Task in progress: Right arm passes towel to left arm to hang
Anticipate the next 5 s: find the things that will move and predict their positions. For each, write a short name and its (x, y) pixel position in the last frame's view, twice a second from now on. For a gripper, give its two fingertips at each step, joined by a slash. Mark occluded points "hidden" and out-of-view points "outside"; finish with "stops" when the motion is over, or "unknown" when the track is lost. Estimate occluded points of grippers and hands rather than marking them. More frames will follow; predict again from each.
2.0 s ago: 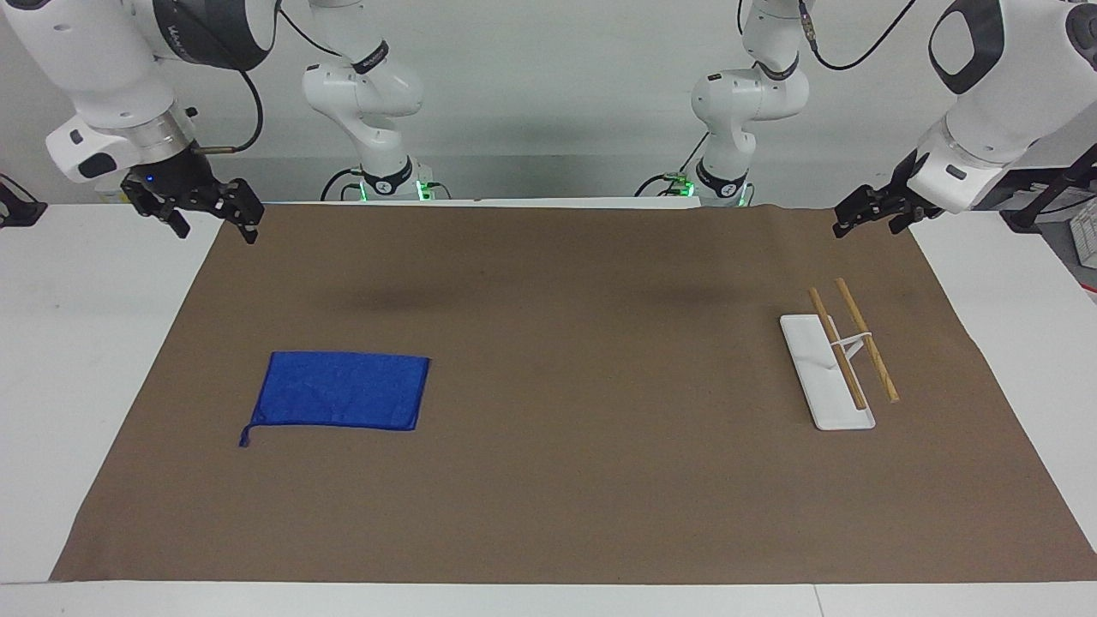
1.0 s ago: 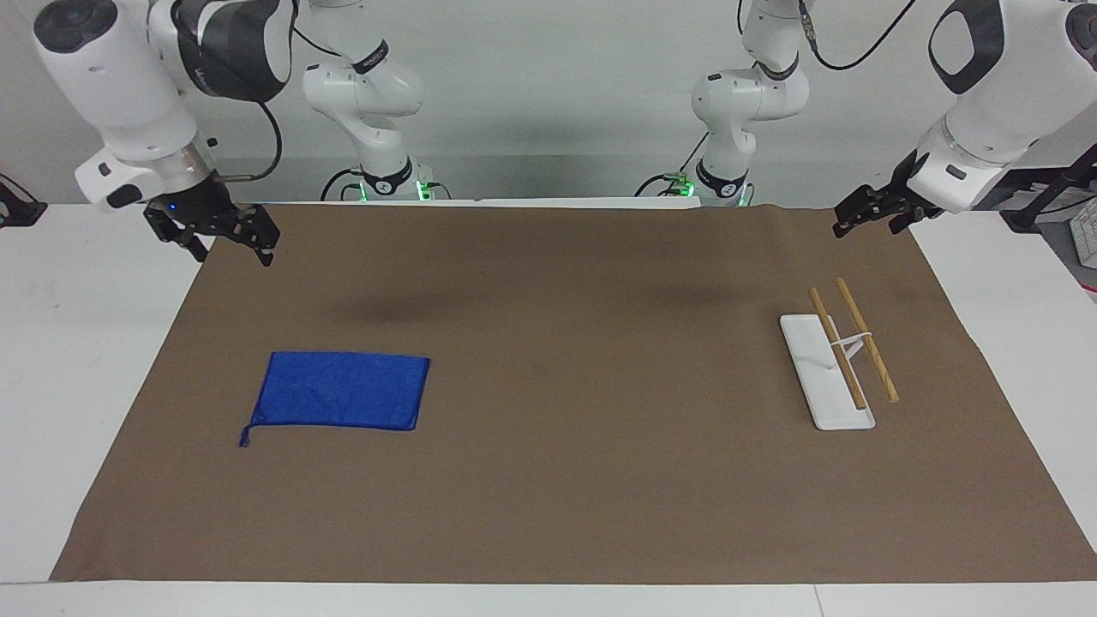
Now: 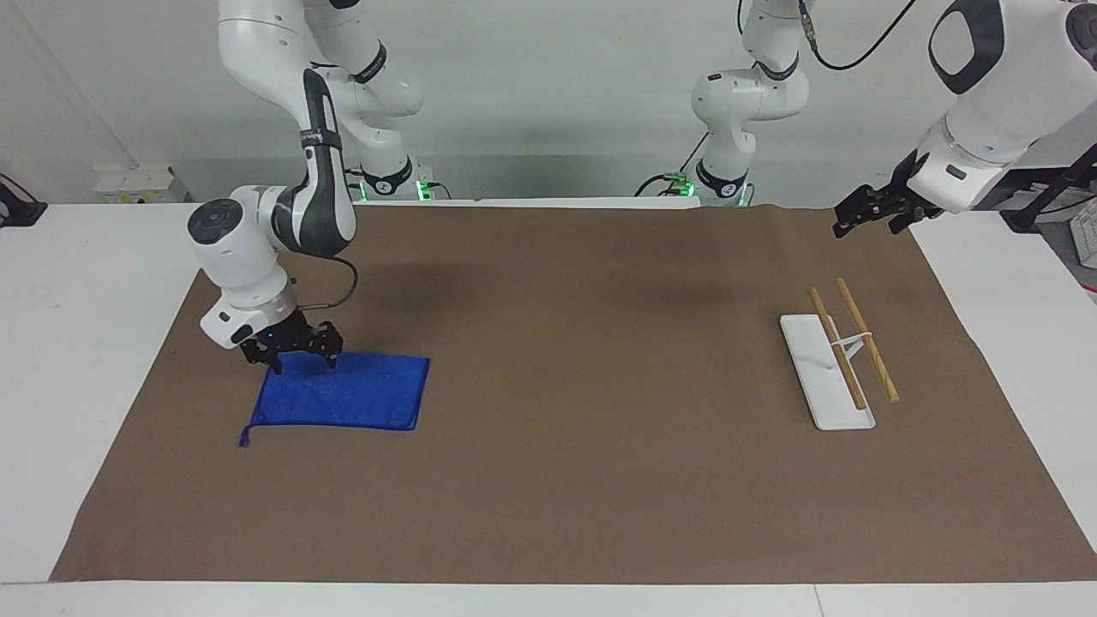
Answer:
blue towel: (339, 391) (339, 391) (339, 391) (340, 390) (369, 380) (458, 348) (579, 307) (692, 267) (706, 262) stops
robot's left gripper: (841, 233)/(893, 228) (841, 233)/(893, 228) (841, 233)/(893, 228) (841, 233)/(893, 228) (838, 230)/(889, 226) (834, 233)/(882, 223) (786, 271)/(796, 238) (751, 281)/(739, 241) (750, 285)/(732, 244) (736, 281)/(723, 251) (728, 270)/(727, 269)
robot's right gripper: (282, 371)/(332, 365) (290, 384)/(336, 378) (296, 387)/(334, 381) (312, 387)/(320, 386) (340, 364)/(343, 364) (443, 322)/(446, 323) (571, 287)/(573, 289) (681, 242)/(682, 244) (694, 238)/(695, 240) stops

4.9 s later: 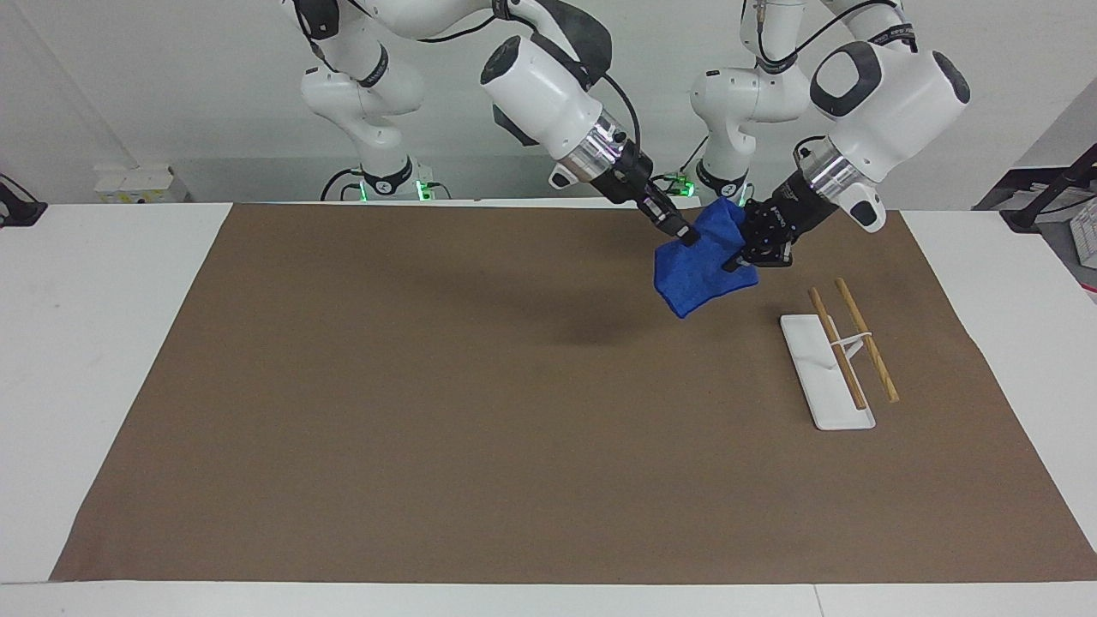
blue towel: (708, 262) (705, 264) (733, 302) (755, 311) (804, 325) (828, 338) (852, 348) (877, 350) (896, 351) (887, 356) (875, 358)
robot's left gripper: (728, 270)/(727, 268) (729, 272)/(729, 271) (742, 285)/(741, 284) (767, 292)/(767, 292) (821, 308)/(821, 308) (858, 329)/(857, 328) (876, 334)/(876, 333) (908, 339)/(908, 339) (932, 340)/(932, 340) (934, 342)/(934, 341) (919, 346)/(919, 345)
robot's right gripper: (694, 238)/(695, 240) (691, 238)/(695, 244) (682, 232)/(696, 249) (572, 264)/(617, 269) (372, 282)/(425, 285) (241, 249)/(301, 252) (229, 230)/(289, 233) stops

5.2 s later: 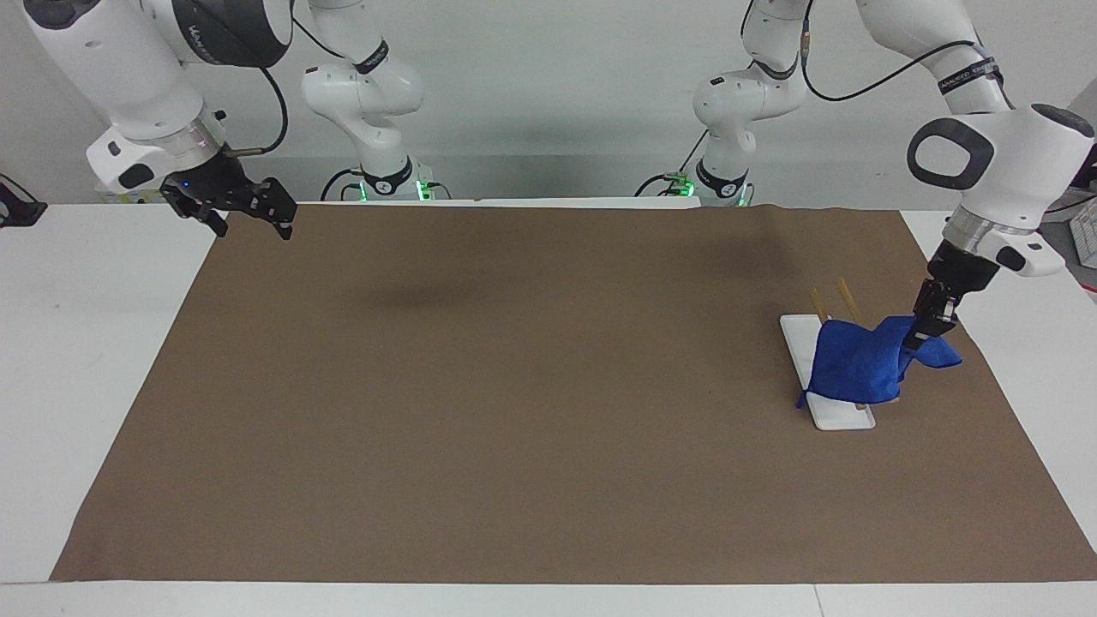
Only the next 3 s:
robot's left gripper: (913, 346)/(913, 345) (906, 345)/(905, 344) (909, 341)/(907, 339) (916, 337)/(910, 317) (942, 314)/(950, 281) (934, 278)/(965, 251) (876, 227)/(929, 217)

